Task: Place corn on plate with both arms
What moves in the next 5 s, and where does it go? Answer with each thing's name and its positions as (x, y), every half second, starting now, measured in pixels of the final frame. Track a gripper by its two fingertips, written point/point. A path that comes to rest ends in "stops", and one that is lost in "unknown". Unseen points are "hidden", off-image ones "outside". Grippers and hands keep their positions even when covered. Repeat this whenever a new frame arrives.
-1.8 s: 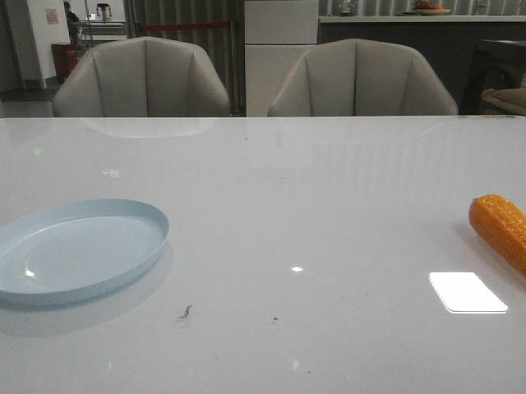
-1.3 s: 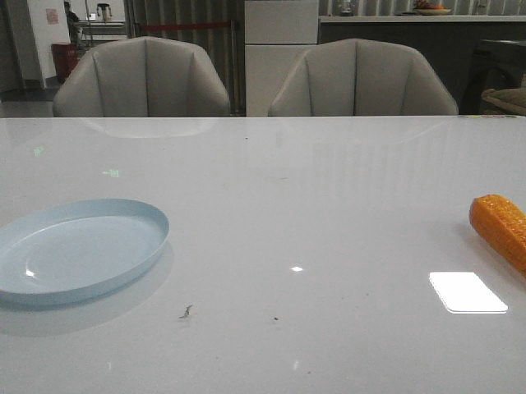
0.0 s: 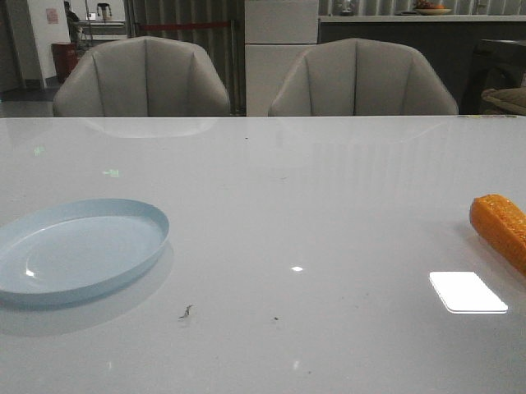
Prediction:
light blue plate: (73, 250) (73, 250) (73, 250) (73, 250) (73, 250) (73, 250) (69, 249) (88, 222) (154, 149) (251, 190) (273, 238)
robot's left gripper: outside outside outside outside outside/(7, 240) outside/(13, 239) outside/(5, 253) (3, 228)/(15, 226) (85, 130)/(94, 127) (186, 163)/(195, 161) (198, 224)/(215, 221)

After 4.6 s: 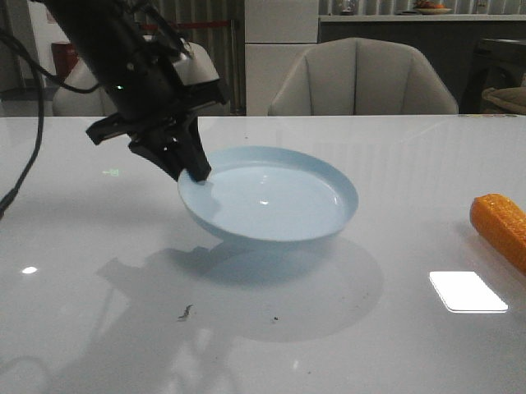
light blue plate: (268, 197) (274, 246) stops
orange corn cob: (510, 233) (510, 233) (510, 233) (510, 233) (510, 233) (510, 233) (510, 233) (510, 233) (509, 233) (485, 215) (385, 140)
robot's left gripper: (193, 182)/(202, 180) (195, 226)/(217, 223) (193, 156)/(221, 156) (132, 11)/(161, 9) outside outside outside outside outside stops
robot's right gripper: outside outside outside outside outside outside outside (486, 185)/outside (479, 242)/outside (475, 230)/(521, 233) (369, 106)/(405, 103)

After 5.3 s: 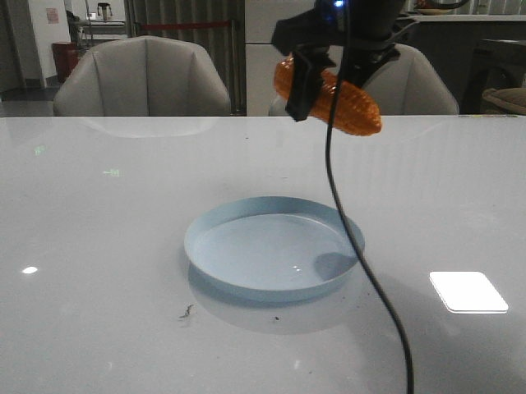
orange corn cob: (327, 97) (297, 194) (296, 236) stops
robot's right gripper: (296, 116)/(330, 109) (268, 217)/(301, 206) (258, 252)/(302, 238) (248, 139)/(293, 134) outside outside outside outside stops

